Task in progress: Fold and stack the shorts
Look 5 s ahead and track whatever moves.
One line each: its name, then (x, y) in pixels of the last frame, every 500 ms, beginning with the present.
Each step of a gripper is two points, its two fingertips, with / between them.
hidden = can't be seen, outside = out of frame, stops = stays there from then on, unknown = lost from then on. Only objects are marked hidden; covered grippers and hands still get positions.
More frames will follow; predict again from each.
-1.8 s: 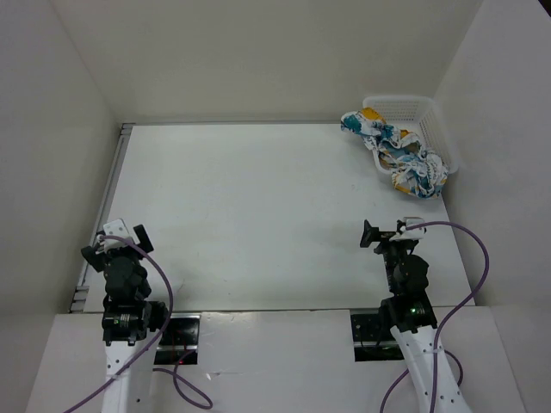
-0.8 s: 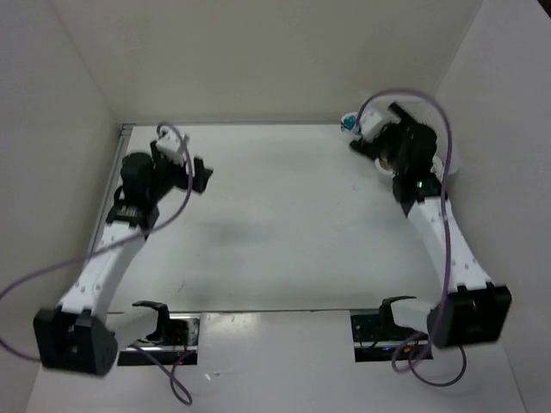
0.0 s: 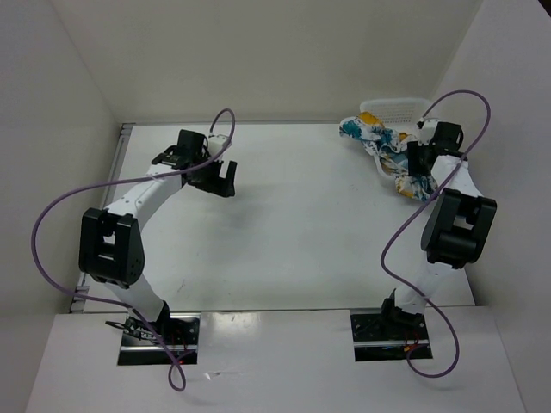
patterned white, teal and yellow shorts: (395, 156) (394, 157) (345, 99) (296, 145) (262, 186) (262, 186) (262, 186) (261, 185) (264, 191) (266, 192) (258, 158)
robot's left gripper: (212, 186)/(234, 194) (209, 184)/(232, 192) (198, 171)/(223, 179) (152, 165)/(181, 168) (180, 203)/(205, 210) (176, 202)/(202, 208) (167, 202)/(194, 206) (183, 183)/(208, 188) (197, 193)/(217, 198) (214, 211)/(215, 211) (162, 145)/(162, 145)
robot's right gripper: (411, 171)/(427, 170) (421, 158)/(421, 158) (372, 61)/(372, 61) (306, 117)/(327, 107) (286, 184)/(301, 164) (272, 241)/(275, 219) (275, 231)/(275, 231) (299, 177)/(299, 177) (312, 184)/(312, 184) (313, 184)/(313, 184) (322, 126)/(322, 126)

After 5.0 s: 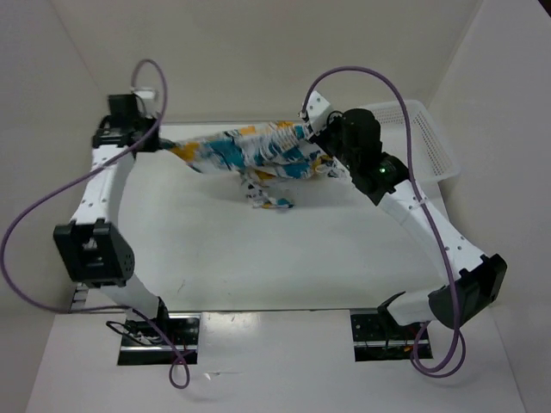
patterned white, teal and yellow shorts: (258, 157) (225, 141) (240, 206) (245, 205) (246, 203) (246, 203) (243, 196) (241, 190) (241, 188) (239, 177) (236, 158)
robot's left gripper: (162, 145)/(162, 145) (76, 107)/(76, 107) (142, 116)/(142, 116) (168, 127)/(186, 127) (163, 213)/(181, 214) (165, 210)/(180, 212) (179, 208)/(179, 208) (152, 180)/(171, 180) (164, 235)/(184, 239) (183, 240)/(183, 240) (138, 138)/(138, 138)
robot's right gripper: (322, 126)/(322, 126) (336, 86)/(336, 86) (309, 128)/(309, 128) (305, 146)/(329, 136) (319, 192)/(341, 182) (319, 214)/(340, 208) (319, 209)/(319, 209) (315, 208)/(315, 208) (313, 208)/(313, 208) (313, 206)/(313, 206) (312, 131)/(312, 131)

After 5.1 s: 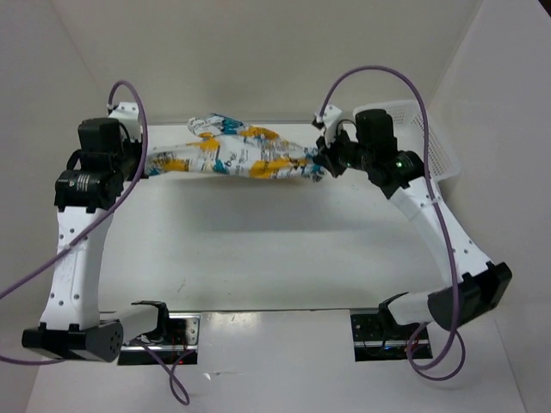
patterned white, teal and yellow shorts: (235, 153) (226, 211) (210, 90) (202, 128) (195, 157) (208, 148) (223, 112) (249, 181) (246, 181) (260, 181) (269, 185)
robot's left gripper: (138, 163)/(138, 163) (142, 173)/(142, 173) (98, 36)/(98, 36) (125, 117)/(125, 117) (45, 29)/(45, 29) (126, 42)/(126, 42) (106, 55)/(106, 55) (161, 166)/(161, 166) (194, 122)/(194, 122) (236, 104)/(236, 104) (225, 110)/(245, 115)
robot's right gripper: (316, 159)/(316, 159) (317, 189)/(317, 189) (313, 61)/(313, 61) (312, 150)/(312, 150) (306, 128)/(306, 128) (281, 89)/(281, 89) (307, 99)/(307, 99) (316, 223)/(316, 223) (317, 212)/(317, 212) (336, 205)/(336, 205) (342, 202)/(357, 207)

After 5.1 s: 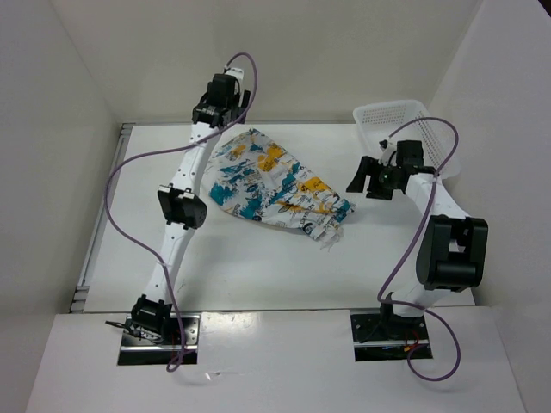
patterned white, teal and yellow shorts: (272, 186) (270, 185) (264, 181) (263, 175) (263, 175) (263, 175) (259, 177) (256, 192) (257, 205) stops
robot's left gripper: (216, 109)/(238, 114) (184, 131)/(205, 133) (201, 167)/(203, 167) (182, 207)/(182, 207) (179, 175)/(193, 175) (197, 179)/(202, 179) (194, 190)/(194, 190) (177, 215)/(177, 215) (176, 189)/(191, 190) (215, 172)/(229, 176) (220, 172)/(220, 172)
robot's right gripper: (348, 190)/(366, 196) (338, 207)/(360, 205) (338, 206)/(341, 206) (324, 167)/(346, 166) (325, 170)/(348, 168) (319, 203)/(341, 206) (322, 203)/(322, 203) (335, 204)/(335, 204) (337, 219)/(337, 219) (336, 224)/(336, 224) (336, 226)/(336, 226)

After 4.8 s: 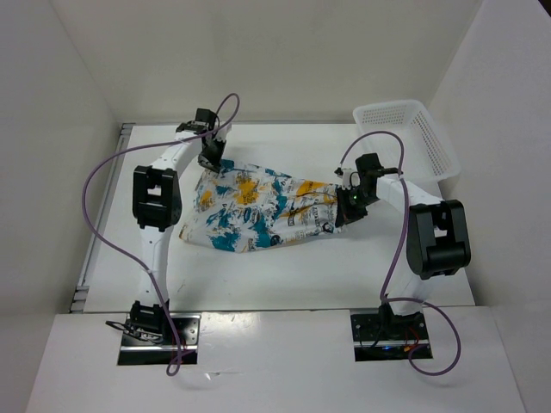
patterned white, teal and yellow shorts: (257, 206) (257, 206) (256, 205) (255, 196) (257, 198) (257, 198) (258, 199) (257, 192) (259, 190) stops
robot's left gripper: (219, 172)/(219, 172) (215, 171)/(228, 173) (224, 175)/(224, 175) (210, 132)/(210, 132) (199, 155)/(214, 158) (185, 159)/(205, 164) (185, 184)/(205, 188) (190, 185)/(194, 186) (189, 168)/(208, 173) (244, 186)/(260, 195) (249, 184)/(265, 193)
robot's right gripper: (336, 225)/(336, 225) (336, 226)/(336, 226) (336, 226)/(336, 226) (335, 226)/(335, 226) (326, 227)/(341, 225) (327, 218)/(348, 221) (329, 222)/(335, 224) (330, 200)/(330, 200) (332, 187)/(332, 187) stops

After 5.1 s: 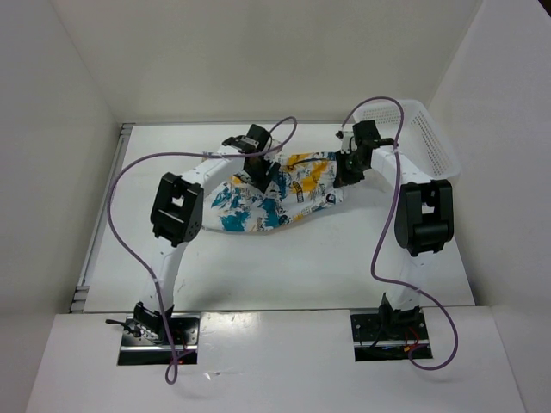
patterned white, teal and yellow shorts: (263, 191) (264, 190) (266, 190) (266, 190) (266, 187) (266, 186) (262, 192) (252, 196) stops
robot's left gripper: (248, 182)/(264, 191) (195, 182)/(214, 187) (193, 190)/(212, 194) (195, 191)/(211, 194) (204, 193)/(207, 193) (208, 193)/(219, 196) (209, 194)/(223, 197) (217, 194)/(218, 194) (218, 194)/(218, 195) (188, 190)/(204, 189) (219, 168)/(237, 172)
robot's right gripper: (336, 186)/(336, 186) (336, 178)/(339, 178) (329, 203)/(349, 205) (328, 204)/(343, 211) (333, 206)/(333, 206) (344, 175)/(344, 175) (308, 168)/(308, 168) (250, 189)/(250, 189) (233, 190)/(233, 190) (210, 206)/(215, 190) (265, 236)/(272, 218)

